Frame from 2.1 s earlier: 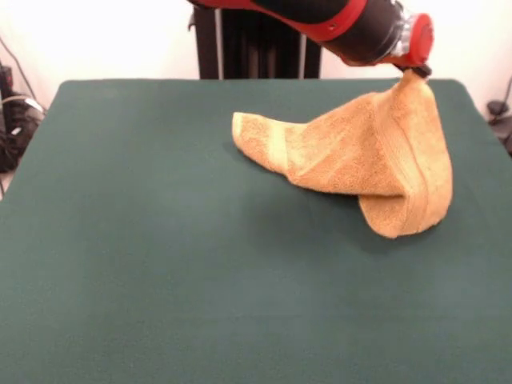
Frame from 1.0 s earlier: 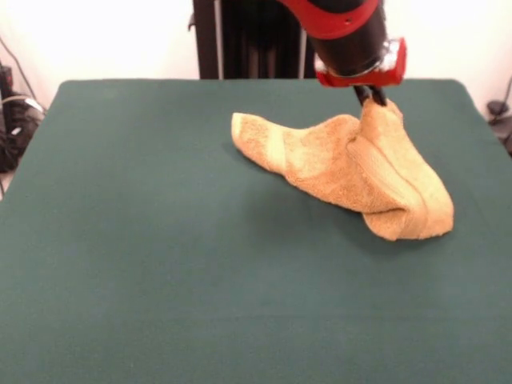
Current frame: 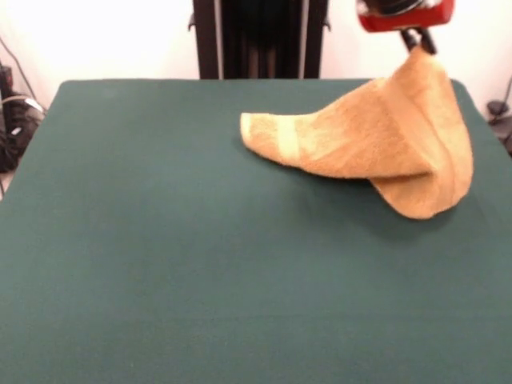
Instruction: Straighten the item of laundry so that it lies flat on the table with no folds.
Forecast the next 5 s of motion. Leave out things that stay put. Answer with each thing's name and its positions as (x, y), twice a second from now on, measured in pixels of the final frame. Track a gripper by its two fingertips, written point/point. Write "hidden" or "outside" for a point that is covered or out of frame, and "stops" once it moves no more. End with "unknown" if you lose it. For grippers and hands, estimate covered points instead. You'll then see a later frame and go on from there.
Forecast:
orange towel: (386, 138) (410, 142) (410, 149) (404, 145) (400, 132) (396, 118) (382, 100) (373, 87) (358, 80) (334, 80) (307, 85)
gripper: (423, 59)/(423, 59) (466, 64)/(466, 64) (457, 76)/(457, 76) (426, 71)/(426, 71) (424, 52)/(424, 52) (415, 38)/(415, 38) (396, 21)/(396, 21) (388, 14)/(388, 14) (343, 16)/(343, 16) (301, 28)/(301, 28) (258, 50)/(258, 50)

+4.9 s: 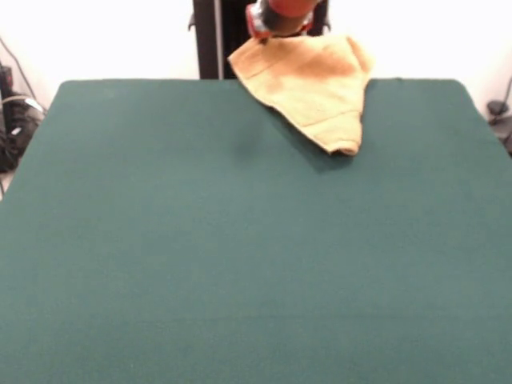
orange towel: (312, 84) (288, 91) (262, 97) (234, 111) (211, 125) (192, 139) (176, 147) (172, 151) (159, 145) (124, 144) (118, 142)
gripper: (268, 44)/(268, 44) (237, 62)/(237, 62) (199, 78)/(199, 78) (160, 94)/(160, 94) (135, 105)/(135, 105) (110, 118)/(110, 118) (92, 126)/(92, 126) (86, 120)/(86, 120) (94, 72)/(94, 72) (94, 25)/(94, 25) (94, 25)/(94, 25)

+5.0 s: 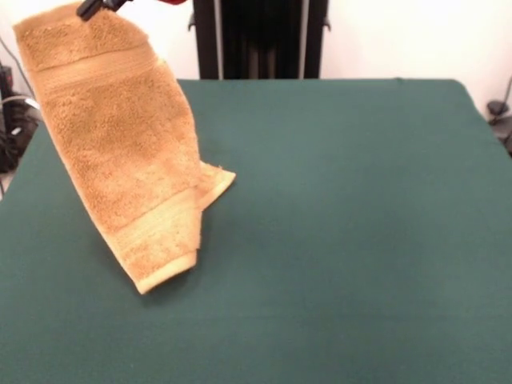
orange towel: (118, 142) (113, 154) (103, 162) (98, 164) (94, 164) (69, 174) (46, 178) (50, 183) (55, 192) (62, 201) (67, 204)
gripper: (94, 25)/(94, 25) (69, 45)/(69, 45) (44, 52)/(44, 52) (36, 52)/(36, 52) (32, 51)/(32, 51) outside outside outside outside (7, 103)/(7, 103) (21, 117)/(21, 117)

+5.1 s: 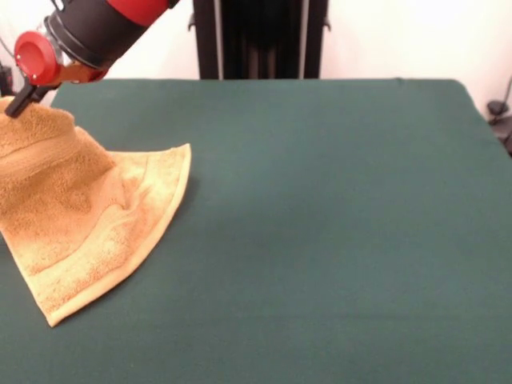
orange towel: (67, 204) (65, 204) (62, 209) (66, 217) stops
gripper: (21, 119)/(21, 119) (8, 119)/(8, 119) outside outside (12, 118)/outside (98, 83)/(67, 84) (153, 91)/(126, 95) (206, 108)/(183, 110) (228, 123)/(207, 124) (222, 146)/(201, 148) (190, 157)/(171, 159)

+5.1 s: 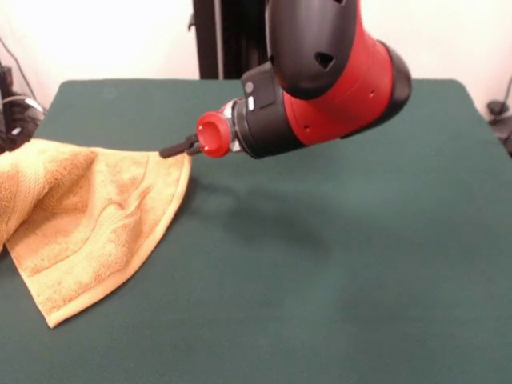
gripper: (186, 156)/(167, 158) (173, 153)/(154, 154) (190, 159)/(170, 159) (204, 165)/(182, 162) (205, 179)/(185, 175) (201, 177)/(182, 173) (198, 176)/(179, 172) (184, 172)/(166, 168) (165, 179)/(151, 176) (156, 188)/(156, 188) (158, 189)/(158, 189)

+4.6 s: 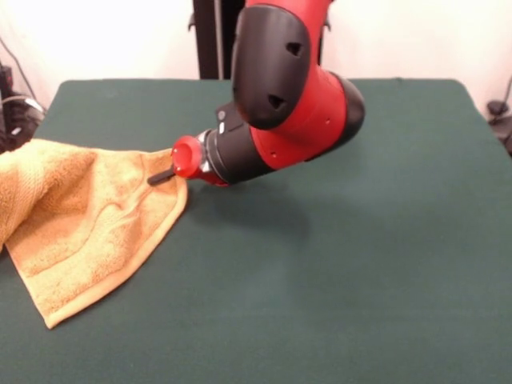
orange towel: (66, 217) (66, 217) (83, 216) (102, 214) (121, 210) (142, 205) (178, 192) (215, 178) (238, 167) (263, 157) (281, 155)
gripper: (155, 188)/(155, 188) (161, 189)/(161, 189) (182, 188)/(182, 188) (206, 186)/(206, 186) (218, 182)/(218, 182) (235, 174)/(235, 174) (264, 159)/(264, 159) (295, 149)/(295, 149) (324, 128)/(324, 128) (354, 110)/(354, 110) (387, 111)/(371, 99)

